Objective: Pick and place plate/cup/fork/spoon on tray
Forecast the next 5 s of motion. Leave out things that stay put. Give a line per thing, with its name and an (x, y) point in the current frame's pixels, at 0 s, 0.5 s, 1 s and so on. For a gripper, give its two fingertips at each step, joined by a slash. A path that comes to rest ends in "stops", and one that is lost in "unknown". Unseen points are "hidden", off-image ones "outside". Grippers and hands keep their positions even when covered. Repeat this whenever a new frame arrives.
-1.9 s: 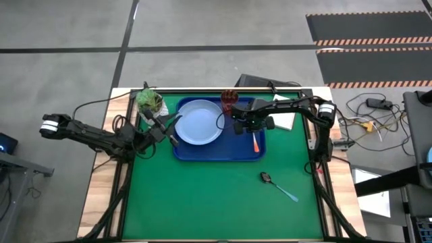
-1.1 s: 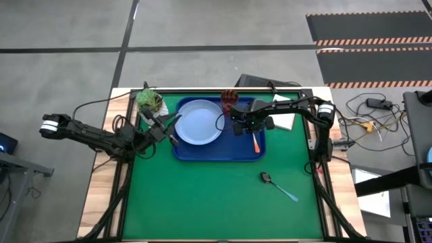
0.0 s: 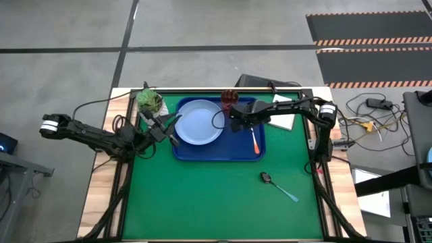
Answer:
robot's right gripper: (244, 121)/(244, 121) (240, 119)/(240, 119) (242, 118)/(242, 118) (245, 110)/(245, 110) (242, 114)/(242, 114) (245, 111)/(245, 111) (244, 113)/(245, 113) (241, 122)/(241, 122) (240, 126)/(240, 126) (241, 118)/(241, 118) (269, 171)/(269, 171)

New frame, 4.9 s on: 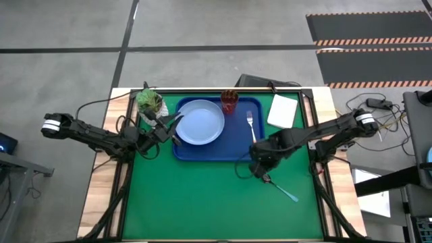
spoon with blue handle: (277, 186) (277, 186) (277, 186) (277, 186) (274, 185) (262, 175) (242, 152) (239, 139) (232, 134) stops
robot's right gripper: (263, 169)/(263, 169) (273, 181)/(274, 181) (271, 181)/(275, 177) (273, 193)/(277, 186) (274, 194)/(274, 194) (264, 178)/(264, 178) (242, 151)/(243, 151) (236, 136)/(236, 136) (229, 133)/(230, 133) (227, 132)/(227, 132) (227, 130)/(227, 130)

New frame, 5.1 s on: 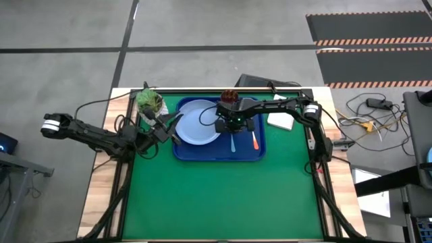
robot's right gripper: (227, 130)/(227, 130) (228, 130)/(228, 130) (228, 130)/(228, 130) (229, 132)/(229, 132) (229, 132)/(229, 132) (229, 133)/(229, 133) (229, 132)/(229, 132) (228, 130)/(230, 129) (227, 127)/(230, 126) (229, 131)/(230, 131) (225, 139)/(225, 139)

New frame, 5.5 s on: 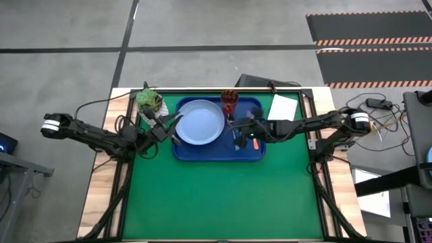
robot's left gripper: (181, 112)/(182, 114) (183, 114)/(185, 115) (183, 114)/(185, 115) (183, 113)/(185, 115) (183, 113)/(185, 115) (183, 113)/(185, 115) (184, 113)/(185, 115) (188, 118)/(189, 120) (174, 128)/(175, 130) (173, 146)/(173, 148) (163, 139)/(164, 141)
robot's right gripper: (234, 121)/(234, 121) (230, 125)/(230, 125) (224, 119)/(224, 119) (225, 117)/(225, 117) (227, 120)/(227, 120) (227, 116)/(227, 116) (231, 128)/(231, 128) (233, 134)/(233, 134) (256, 123)/(256, 123) (274, 121)/(274, 121) (281, 121)/(281, 121)

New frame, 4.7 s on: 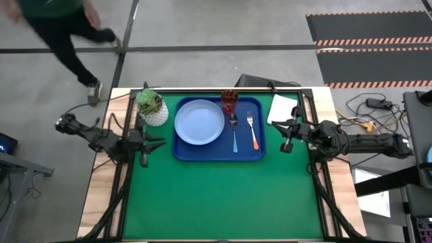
robot's left gripper: (168, 141)/(168, 143) (165, 140)/(165, 142) (168, 143)/(168, 145) (169, 144)/(169, 146) (170, 145)/(170, 147) (171, 145)/(171, 147) (172, 147)/(172, 149) (173, 148)/(173, 150) stops
robot's right gripper: (277, 121)/(277, 121) (283, 121)/(283, 121) (285, 126)/(285, 126) (278, 136)/(278, 136) stops

